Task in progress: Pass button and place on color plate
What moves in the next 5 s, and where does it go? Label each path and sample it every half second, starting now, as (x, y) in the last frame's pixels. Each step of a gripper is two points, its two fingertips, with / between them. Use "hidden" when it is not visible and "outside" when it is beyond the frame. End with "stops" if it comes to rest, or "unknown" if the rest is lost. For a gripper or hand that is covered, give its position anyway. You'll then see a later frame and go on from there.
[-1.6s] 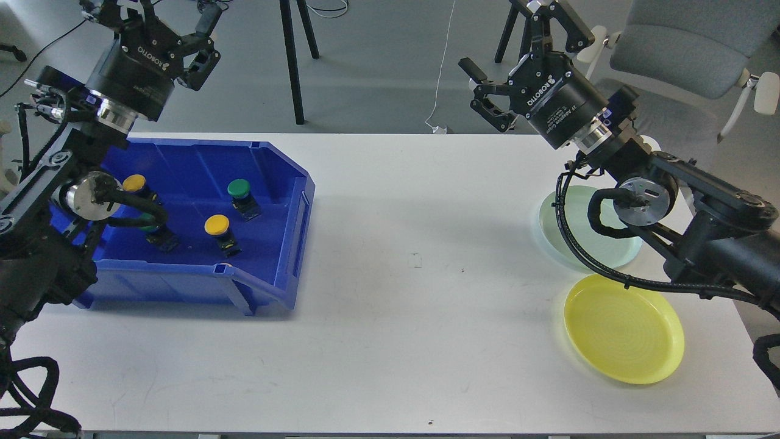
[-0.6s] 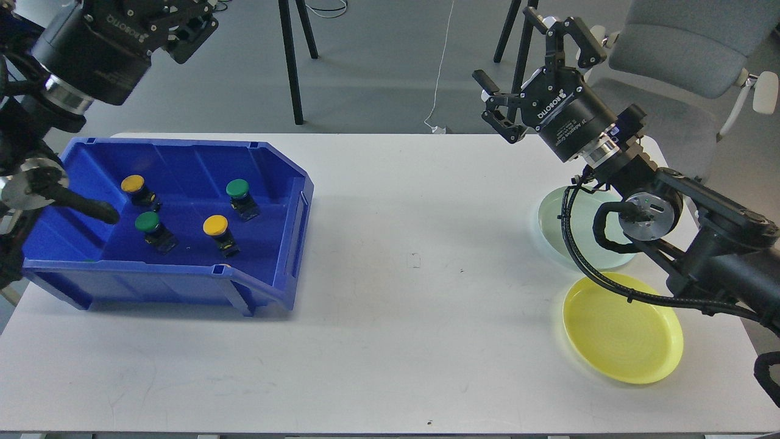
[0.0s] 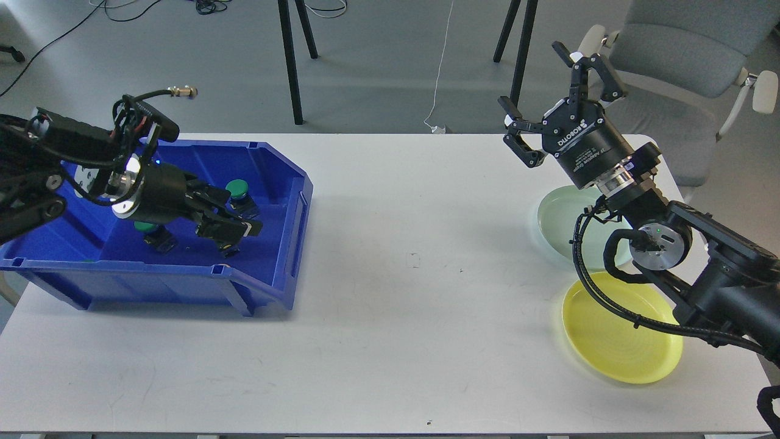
yellow push button: (222, 235) (219, 241) (216, 246) (216, 246) (216, 246) (218, 244) (222, 197) (280, 104) (371, 89) (392, 121) (392, 121)
robot's left gripper: (253, 226)/(221, 200) (247, 234)/(214, 212) (247, 240)/(212, 220) (241, 241)/(206, 222) (232, 244)/(198, 227) (223, 249)/(201, 238) (207, 224)/(207, 224) (283, 66)/(282, 66) (386, 108)/(386, 110) (392, 118)/(392, 119) (392, 118)/(392, 120)
robot's right gripper: (553, 44)/(503, 94) (555, 46)/(505, 96) (557, 52)/(507, 101) (558, 63)/(509, 110) (565, 65)/(514, 111) (565, 65)/(514, 112) (569, 66)/(517, 112) (636, 16)/(576, 64) (603, 76)/(565, 122) (500, 90)/(462, 134) (450, 79)/(414, 124)

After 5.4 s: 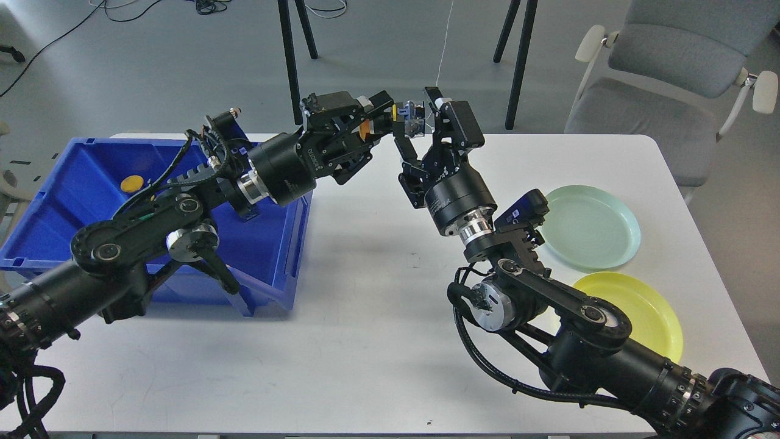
yellow push button: (392, 121) (392, 121) (392, 120) (389, 119) (405, 125) (523, 177) (639, 295) (618, 306) (582, 295) stops
robot's left gripper: (392, 118)/(392, 120) (392, 119)/(392, 120) (392, 119)/(392, 120) (386, 107)/(391, 137) (368, 93)/(380, 138) (367, 94)/(379, 140) (364, 91)/(378, 137) (364, 91)/(378, 138) (364, 92)/(378, 138) (259, 43)/(275, 92) (194, 182)/(157, 177)
robot's right gripper: (424, 89)/(397, 133) (419, 83)/(390, 129) (384, 102)/(376, 117) (383, 108)/(382, 109) (383, 117)/(383, 117) (579, 187)/(579, 187) (644, 298)/(643, 304) (643, 289)/(639, 314) (638, 283)/(632, 309) (639, 189)/(609, 223) (638, 182)/(603, 219)

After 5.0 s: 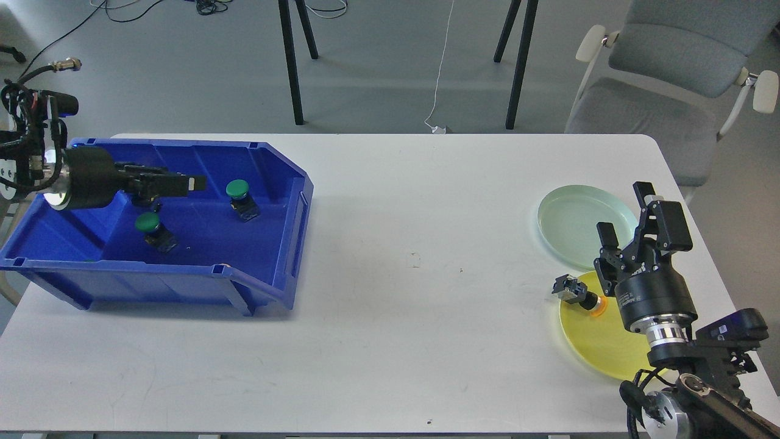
green push button: (155, 232) (155, 232) (155, 231) (157, 230) (158, 223) (156, 205) (201, 170) (333, 107) (373, 136) (381, 139) (380, 141)
robot's left gripper: (189, 183)/(151, 178) (154, 203)/(112, 196) (168, 220)/(126, 216) (163, 228)/(134, 225) (150, 229)/(149, 229) (144, 214)/(143, 214) (172, 165)/(170, 165) (326, 119)/(326, 121) (369, 149)/(369, 151) (376, 152)/(376, 153) (376, 154)/(376, 156)
robot's right gripper: (638, 183)/(603, 220) (640, 194)/(605, 230) (641, 199)/(607, 235) (641, 201)/(607, 237) (642, 205)/(608, 241) (643, 207)/(609, 243) (644, 201)/(610, 237) (554, 146)/(532, 184) (445, 121)/(430, 161) (417, 112)/(403, 152) (406, 118)/(396, 154)

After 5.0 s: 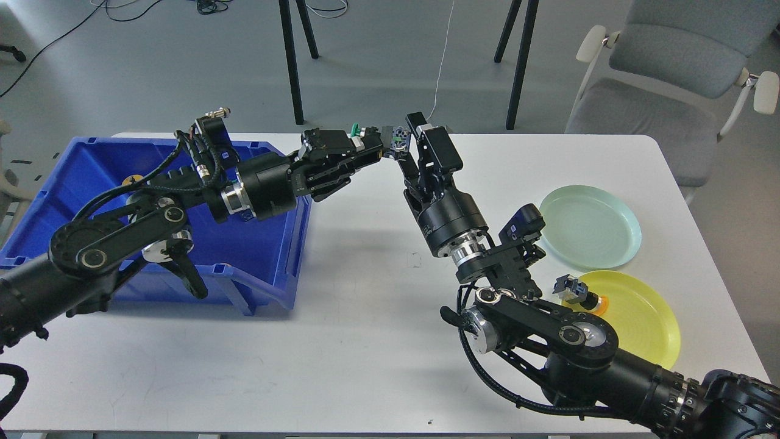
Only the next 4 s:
green push button: (380, 141) (380, 141) (379, 142) (376, 146) (522, 163) (607, 204) (609, 213) (603, 206) (603, 203)
robot's left gripper: (376, 154)/(376, 156) (376, 154)/(376, 156) (376, 150)/(374, 160) (364, 132)/(364, 166) (364, 133)/(364, 168) (363, 134)/(363, 169) (363, 134)/(363, 169) (362, 133)/(363, 169) (235, 4)/(272, 54)
robot's right gripper: (407, 117)/(397, 153) (390, 130)/(386, 150) (385, 133)/(384, 138) (382, 140)/(381, 146) (542, 159)/(540, 164) (619, 202)/(617, 210) (633, 188)/(623, 223) (632, 126)/(604, 163) (604, 49)/(556, 100)

